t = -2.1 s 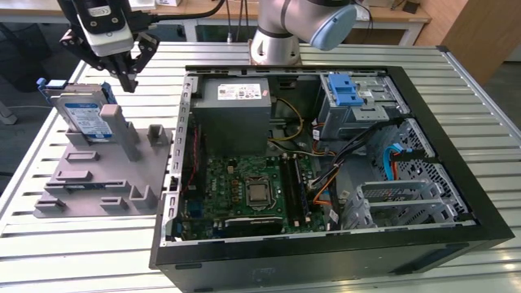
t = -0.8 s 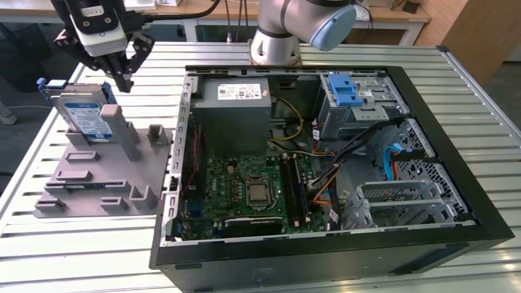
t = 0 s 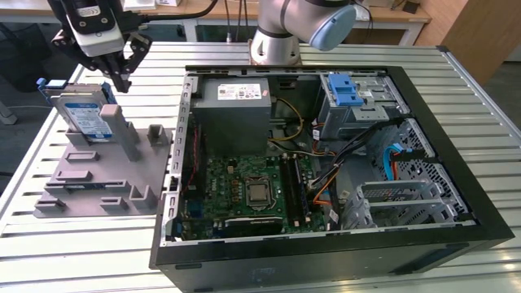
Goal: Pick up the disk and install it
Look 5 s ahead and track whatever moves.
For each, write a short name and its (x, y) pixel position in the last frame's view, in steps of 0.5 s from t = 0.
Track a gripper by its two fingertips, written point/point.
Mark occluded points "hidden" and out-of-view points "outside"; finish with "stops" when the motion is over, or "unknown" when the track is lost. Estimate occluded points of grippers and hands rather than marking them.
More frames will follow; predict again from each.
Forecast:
gripper: (126, 90)/(126, 90) (125, 91)/(125, 90) (122, 90)/(122, 90) (118, 90)/(117, 90) (110, 88)/(110, 88) (105, 86)/(104, 86) (101, 86)/(101, 86) (98, 86)/(98, 86) (95, 86)/(94, 86) (91, 86)/(90, 86) (87, 86)/(86, 86)

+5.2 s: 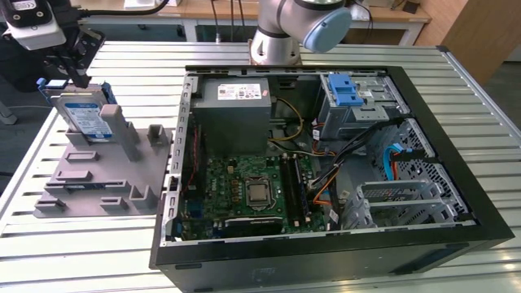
gripper: (85, 86)/(85, 86) (83, 86)/(82, 86) (81, 86)/(81, 86) (79, 86)/(79, 86) (76, 86)/(75, 86) (70, 84)/(70, 83) (65, 82)/(65, 82) stops

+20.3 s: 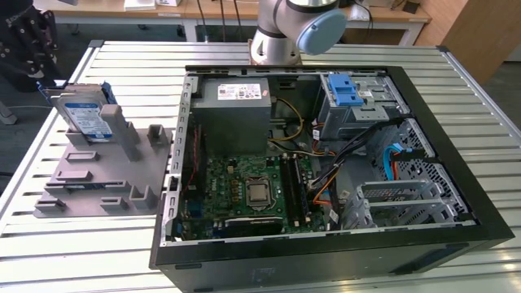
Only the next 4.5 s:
gripper: (56, 81)/(52, 86) (58, 78)/(49, 89) (59, 78)/(48, 92) (59, 76)/(49, 90) (59, 78)/(48, 92) (62, 80)/(49, 96) (63, 82)/(51, 99) stops

